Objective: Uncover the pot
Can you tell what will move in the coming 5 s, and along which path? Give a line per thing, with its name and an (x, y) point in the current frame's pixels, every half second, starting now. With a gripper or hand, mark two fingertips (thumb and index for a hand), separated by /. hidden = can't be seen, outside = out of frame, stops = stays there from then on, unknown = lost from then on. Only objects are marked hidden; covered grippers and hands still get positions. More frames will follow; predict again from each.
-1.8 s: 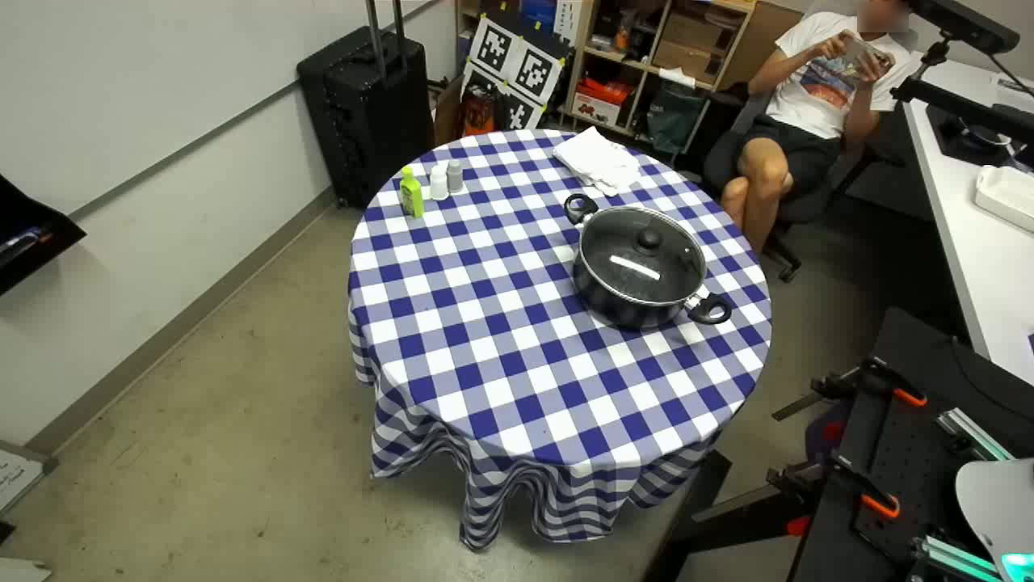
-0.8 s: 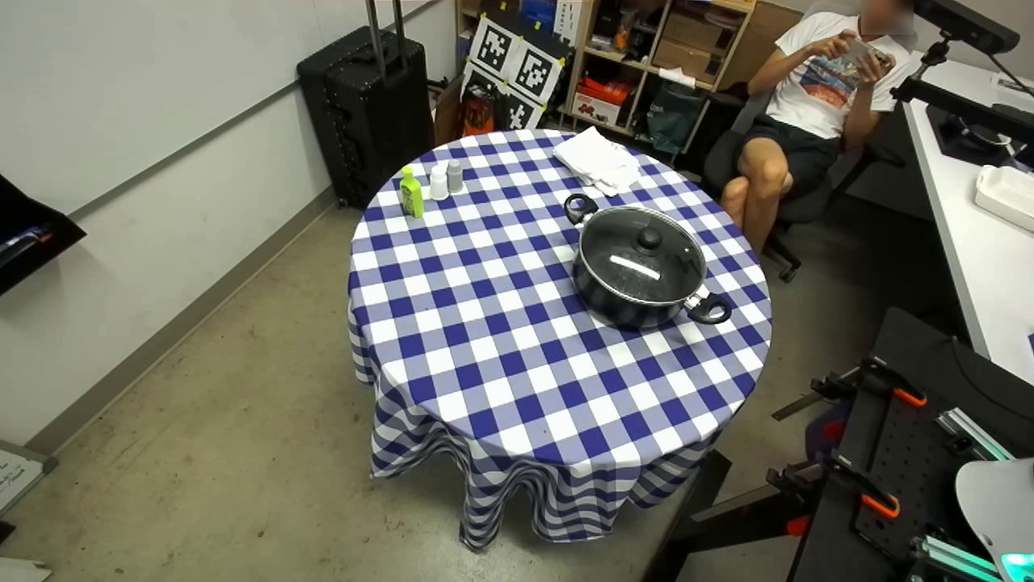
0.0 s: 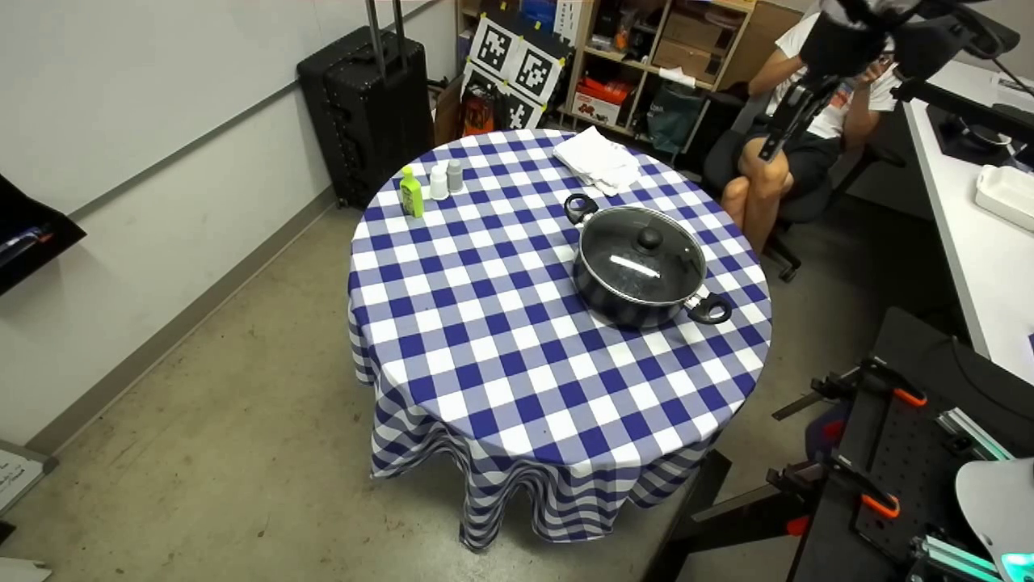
glass pot lid with black knob: (641, 254) (641, 254) (641, 254) (641, 254) (641, 254) (652, 244) (667, 231) (683, 215) (726, 178) (760, 166) (792, 165)
human hand on the right: (882, 58)/(872, 52) (881, 58)/(866, 53) (881, 70)/(867, 65) (879, 88)/(864, 84) (883, 91)/(865, 86) (886, 83)/(869, 78) (889, 72)/(872, 67) (892, 61)/(876, 57) stops
gripper: (790, 139)/(763, 160) (710, 181)/(680, 204) (681, 206)/(651, 229) (671, 225)/(641, 246) (668, 229)/(638, 249) (664, 238)/(643, 251) (664, 239)/(648, 248) (705, 198)/(686, 206) (758, 155)/(736, 161) (786, 151)/(763, 156) (820, 152)/(796, 155)

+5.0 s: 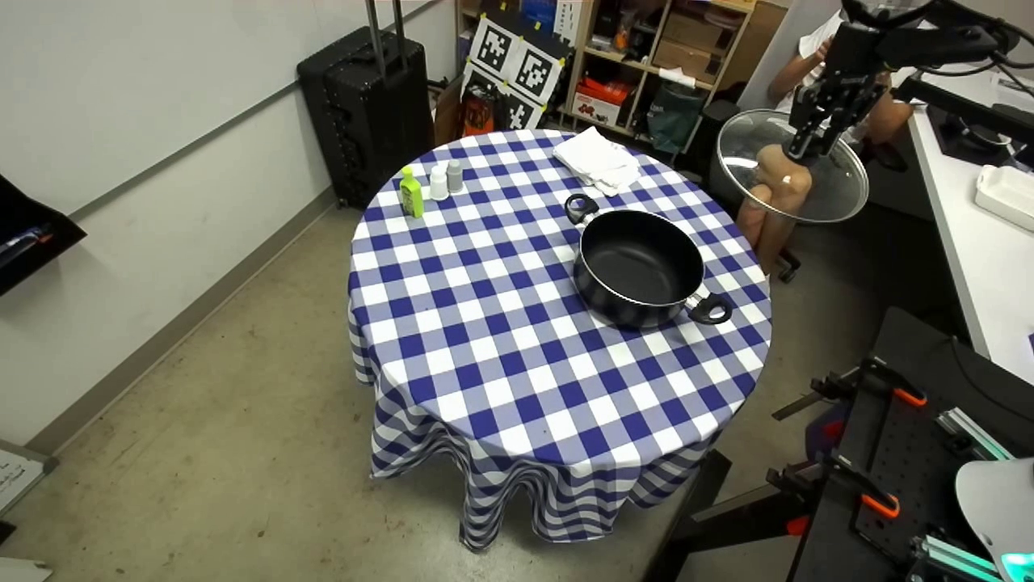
glass pot lid with black knob: (792, 165) (769, 206) (767, 233) (755, 237) (739, 246) (731, 253) (725, 259) (721, 266) stops
gripper: (820, 152)/(796, 155) (791, 195)/(769, 199) (787, 225)/(766, 228) (775, 231)/(756, 232) (759, 240)/(741, 241) (744, 243)/(726, 245) (739, 249)/(722, 251) (742, 255)/(720, 258) (758, 248)/(724, 252) (788, 215)/(757, 220) (843, 177)/(824, 196)

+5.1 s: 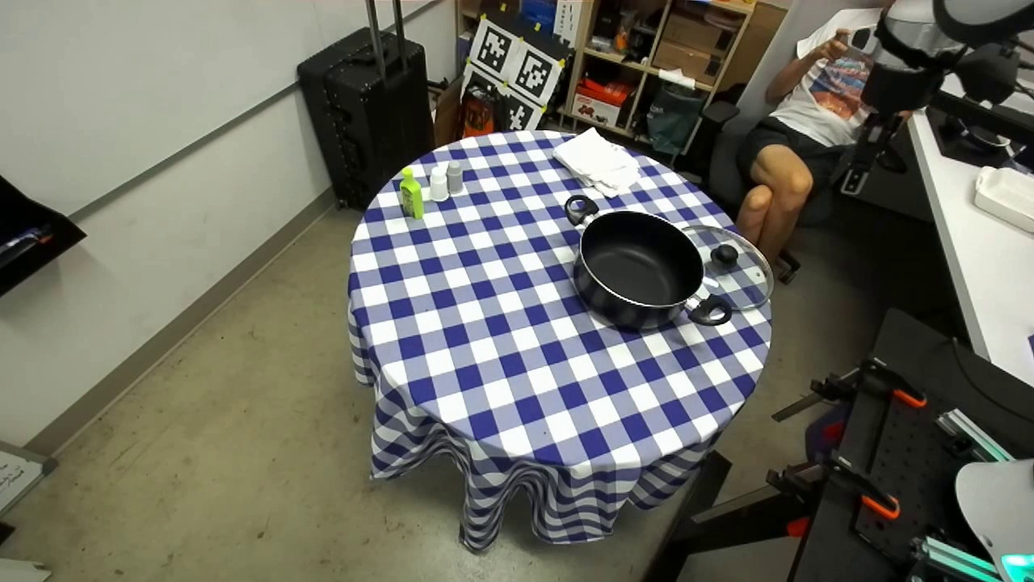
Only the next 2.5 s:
gripper: (862, 166)/(848, 190) (913, 128)/(915, 163) stops

